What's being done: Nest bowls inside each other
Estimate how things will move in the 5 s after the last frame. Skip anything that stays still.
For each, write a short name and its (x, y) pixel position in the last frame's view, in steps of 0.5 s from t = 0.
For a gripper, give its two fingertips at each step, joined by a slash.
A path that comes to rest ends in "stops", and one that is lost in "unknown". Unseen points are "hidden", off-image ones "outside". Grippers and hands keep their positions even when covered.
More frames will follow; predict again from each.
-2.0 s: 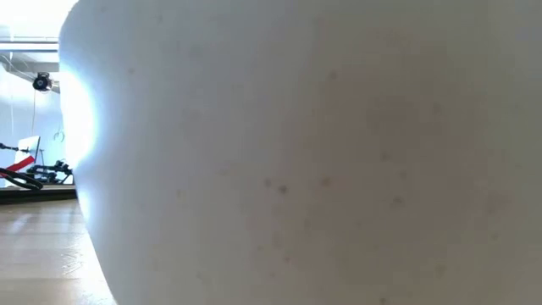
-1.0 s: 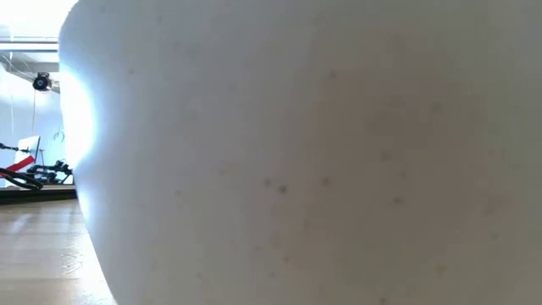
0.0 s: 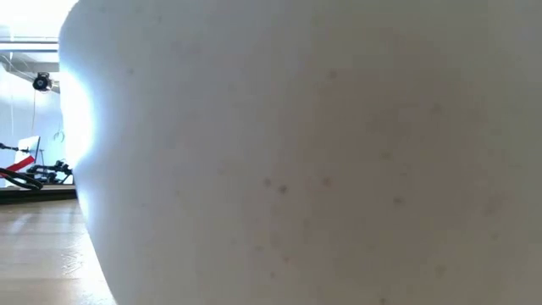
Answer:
white bowl: (339, 152) (339, 152) (339, 152) (339, 152) (339, 152) (339, 152) (339, 152) (339, 152) (339, 152) (339, 152) (370, 65)

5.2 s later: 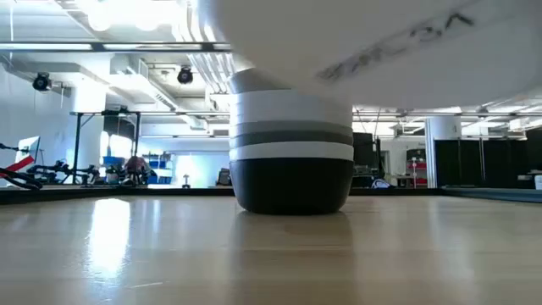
white bowl: (383, 30) (361, 17) (315, 35) (287, 58) (276, 36) (269, 41) (270, 48) (275, 50) (280, 51) (284, 51) (289, 67)
right gripper: outside outside (343, 47)/(349, 51) (315, 70)/(321, 73) (304, 53)/(311, 56) (297, 59)/(304, 62) (298, 63)/(305, 66) (302, 64)/(308, 67) (306, 63)/(313, 66) (310, 63)/(317, 66) (315, 70)/(321, 72)

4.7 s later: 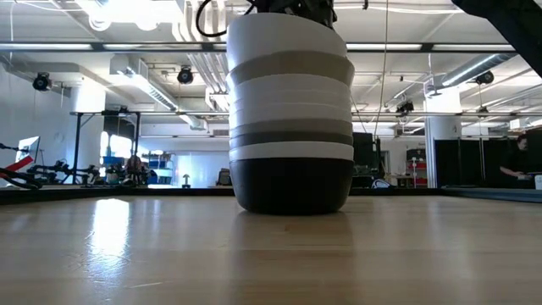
white bowl: (286, 52) (290, 76) (291, 84) (290, 87) (290, 86) stops
right gripper: (312, 63)/(318, 65) (317, 75)/(323, 77) (315, 78)/(322, 80) (312, 80)/(320, 81) (308, 78)/(328, 80) (307, 73)/(335, 75) outside outside outside outside outside

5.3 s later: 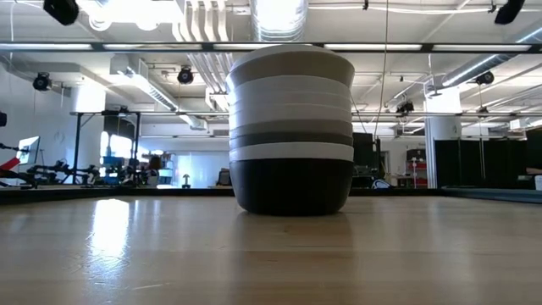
left gripper: outside outside (130, 28)/(128, 25) (142, 77)/(141, 75) (145, 101)/(142, 98) (146, 121)/(144, 118) (146, 125)/(144, 123) stops
right gripper: outside (440, 7)/(442, 3) (435, 17)/(437, 14) (422, 48)/(423, 44) (419, 72)/(421, 68) (417, 91)/(418, 86) stops

